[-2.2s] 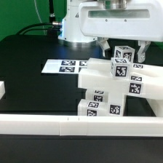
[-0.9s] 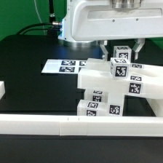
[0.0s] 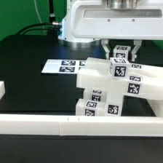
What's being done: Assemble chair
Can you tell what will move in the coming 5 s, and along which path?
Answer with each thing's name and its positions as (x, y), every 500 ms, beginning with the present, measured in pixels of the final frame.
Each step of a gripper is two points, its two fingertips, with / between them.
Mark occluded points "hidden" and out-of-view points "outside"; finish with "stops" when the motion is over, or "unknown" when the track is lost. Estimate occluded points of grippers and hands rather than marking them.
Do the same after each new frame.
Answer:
white tagged cube nut: (122, 54) (124, 54) (126, 55) (131, 56) (132, 56) (133, 56) (133, 56) (133, 56) (133, 56) (134, 57) (135, 57)
gripper: (114, 59)/(128, 60) (116, 59)/(129, 61) (121, 58)/(130, 61) (125, 59)/(131, 62) (121, 56)/(141, 63) (117, 56)/(145, 61) (118, 57)/(150, 59) (127, 58)/(140, 58) (127, 58)/(140, 59) (130, 57)/(140, 60) (135, 57)/(140, 61)

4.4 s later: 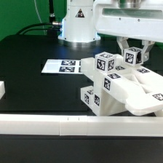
white tagged cube nut: (133, 57) (135, 57) (137, 57) (138, 57) (138, 57) (138, 57) (138, 57) (139, 57) (142, 57) (147, 58) (151, 59)
white chair assembly: (122, 85) (123, 84) (123, 84) (124, 84) (124, 84) (124, 84) (124, 84) (125, 83) (129, 82) (131, 82) (135, 82)
gripper: (130, 57)/(141, 60) (134, 57)/(140, 60) (137, 57)/(140, 61) (132, 56)/(147, 64) (126, 55)/(155, 61) (123, 58)/(156, 60) (131, 59)/(145, 59) (132, 58)/(146, 60) (136, 59)/(148, 61) (143, 58)/(149, 62) (145, 58)/(152, 64)

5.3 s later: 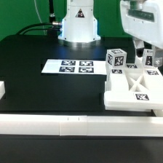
gripper: (141, 57)/(156, 65) (136, 58)/(162, 64) (135, 58)/outside (143, 59)/(162, 61) (145, 60)/(160, 61) (147, 59)/(160, 62) (150, 59)/(158, 62) (150, 59)/(157, 63) (142, 59)/outside (138, 58)/outside (139, 59)/outside

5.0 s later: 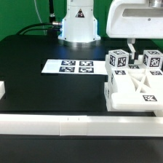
gripper: (139, 59)/outside (142, 60)/outside (146, 60)/(160, 60) (146, 59)/(160, 61) (147, 58)/(159, 61) (149, 58)/(156, 62) (143, 57)/outside (139, 58)/outside (140, 61)/outside (140, 63)/outside (147, 62)/(160, 62)

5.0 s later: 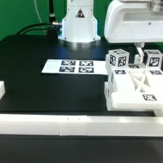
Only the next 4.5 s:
white chair assembly: (137, 82) (138, 83) (138, 83) (138, 83) (137, 83) (137, 83) (137, 83) (138, 83) (138, 83) (131, 81)
gripper: (147, 62)/(160, 62) (146, 62)/(161, 64) (146, 61)/(159, 64) (147, 61)/(156, 65) (146, 59)/(157, 66) (140, 57)/outside (139, 59)/outside (139, 62)/outside (147, 62)/(161, 61) (145, 61)/(159, 62)

